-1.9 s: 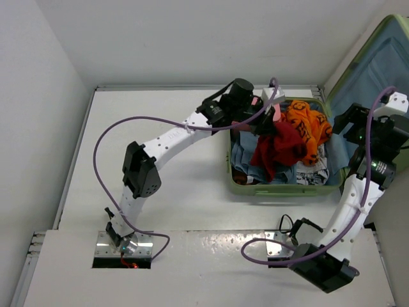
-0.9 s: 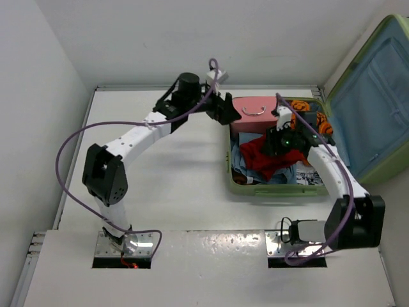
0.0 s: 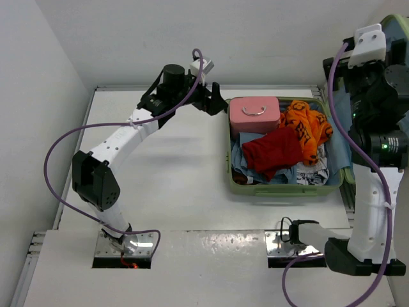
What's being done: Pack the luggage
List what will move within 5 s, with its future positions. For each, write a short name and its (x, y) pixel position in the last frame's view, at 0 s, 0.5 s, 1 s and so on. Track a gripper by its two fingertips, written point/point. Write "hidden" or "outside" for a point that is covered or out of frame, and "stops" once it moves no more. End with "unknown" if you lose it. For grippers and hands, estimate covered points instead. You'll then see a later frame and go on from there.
green hard-shell suitcase: (323, 120) (323, 120) (321, 119) (301, 127) (286, 134) (286, 134) (285, 134) (279, 134) (206, 121) (182, 117) (180, 117)
robot's left gripper: (211, 93)/(226, 103) (212, 93)/(227, 104) (211, 93)/(227, 104) (185, 91)/(203, 96) (165, 115)/(184, 116) (169, 119)/(188, 120) (171, 114)/(190, 114) (170, 114)/(188, 112) (135, 113)/(151, 104) (100, 136)/(114, 124) (122, 163)/(133, 153)
robot's right gripper: (342, 61)/(385, 51) outside outside (237, 102)/(254, 75) (340, 89)/(361, 85) (370, 131)/(391, 131) (342, 149)/(354, 150) (328, 155)/(335, 154) (250, 159)/(255, 156) (208, 146)/(214, 141) (210, 163)/(216, 156)

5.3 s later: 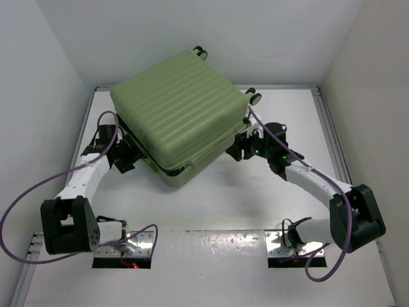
green hard-shell suitcase: (180, 117) (180, 117) (175, 120) (174, 120) (174, 120) (174, 120) (173, 121) (173, 120) (170, 113) (168, 109) (168, 109)
robot's left gripper: (135, 165)/(145, 156) (146, 163)/(147, 162) (128, 162)/(130, 161) (129, 162)/(130, 161) (129, 162)/(130, 161) (128, 162)/(129, 161) (124, 163)/(126, 162) (124, 163)/(125, 162) (125, 156)/(126, 155) (124, 153)/(126, 152) (125, 152)/(126, 151)
robot's right gripper: (227, 149)/(235, 144) (248, 143)/(257, 140) (240, 147)/(253, 139) (221, 151)/(229, 144) (220, 149)/(222, 148) (223, 146)/(223, 146) (236, 140)/(236, 140) (238, 129)/(238, 129) (233, 115)/(233, 115) (225, 101)/(225, 101) (214, 89)/(214, 89)

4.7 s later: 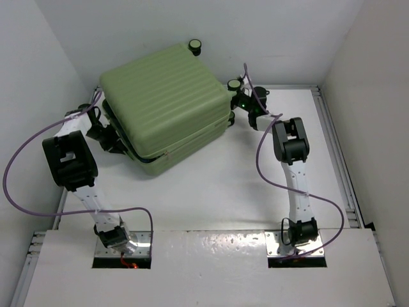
green hard-shell suitcase: (168, 109) (168, 109) (168, 109) (168, 109) (168, 109) (168, 109) (169, 109) (167, 118) (171, 125) stops
robot's left gripper: (125, 152)/(126, 151) (125, 152)/(127, 150) (112, 150)/(127, 144) (103, 116)/(120, 114) (98, 115)/(111, 106) (90, 128)/(102, 116) (89, 131)/(101, 119) (91, 131)/(103, 119) (112, 112)/(125, 105) (116, 103)/(129, 97) (122, 90)/(133, 86)
robot's right gripper: (221, 97)/(221, 97) (214, 89)/(214, 89) (243, 100)/(253, 100) (239, 91)/(251, 88) (258, 58)/(268, 56) (227, 95)/(235, 93) (222, 111)/(227, 109) (221, 133)/(223, 132) (226, 181)/(226, 179) (250, 119)/(253, 118) (231, 104)/(235, 103)

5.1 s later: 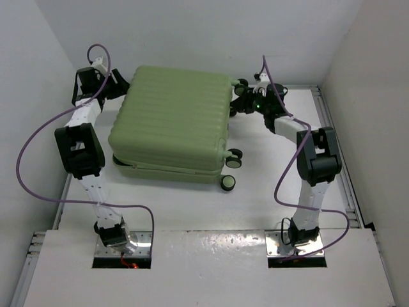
green hard-shell suitcase: (173, 125) (173, 124) (177, 123) (181, 123) (183, 123) (188, 123) (195, 122) (170, 112) (149, 104) stops
robot's left gripper: (123, 90)/(134, 86) (126, 89)/(134, 86) (136, 81)/(144, 79) (113, 75)/(127, 73) (82, 128)/(96, 121) (129, 122)/(137, 117) (146, 91)/(157, 85) (45, 60)/(72, 50) (88, 126)/(110, 121) (88, 132)/(111, 126) (90, 133)/(112, 127)
robot's right gripper: (230, 102)/(234, 102) (228, 91)/(232, 91) (185, 104)/(187, 100) (237, 81)/(244, 79) (254, 127)/(256, 128) (242, 162)/(243, 162) (235, 165)/(236, 164) (200, 160)/(201, 159) (167, 138)/(173, 133) (237, 101)/(250, 93) (225, 90)/(236, 77)

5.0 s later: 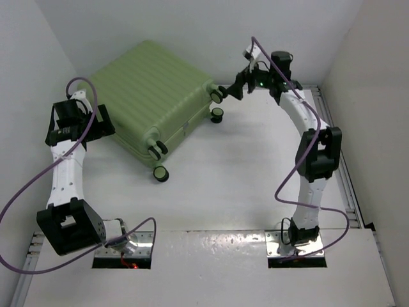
green hard-shell suitcase: (149, 104) (149, 104) (149, 104) (150, 105) (151, 106) (151, 106) (151, 106) (150, 106) (155, 108) (163, 117) (172, 130)
robot's right gripper: (225, 90)/(236, 77) (210, 103)/(220, 87) (213, 98)/(222, 85) (217, 103)/(225, 89) (231, 135)/(231, 135) (218, 93)/(230, 78) (213, 107)/(221, 95) (213, 105)/(219, 96) (217, 110)/(223, 101) (231, 133)/(238, 125) (234, 150)/(242, 142)

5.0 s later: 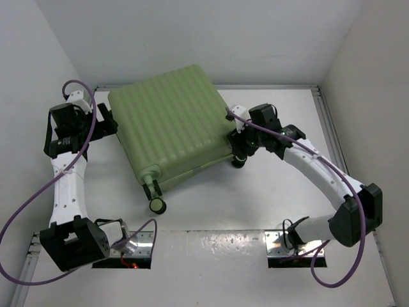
green hard-shell suitcase: (172, 130) (169, 127) (165, 125) (166, 124) (184, 113) (186, 111) stops
robot's left gripper: (93, 129)/(115, 123) (91, 132)/(115, 128) (86, 164)/(105, 152) (105, 142)/(119, 131) (125, 114)/(140, 106) (105, 105)/(127, 100) (133, 134)/(155, 133) (138, 151)/(158, 151) (146, 148)/(158, 146) stops
robot's right gripper: (234, 151)/(242, 143) (231, 140)/(238, 132) (228, 135)/(236, 128) (228, 136)/(236, 130) (234, 138)/(244, 135) (234, 133)/(248, 129) (229, 151)/(238, 147) (206, 166)/(214, 163) (190, 163)/(198, 159) (191, 154)/(202, 150) (195, 153)/(199, 152)

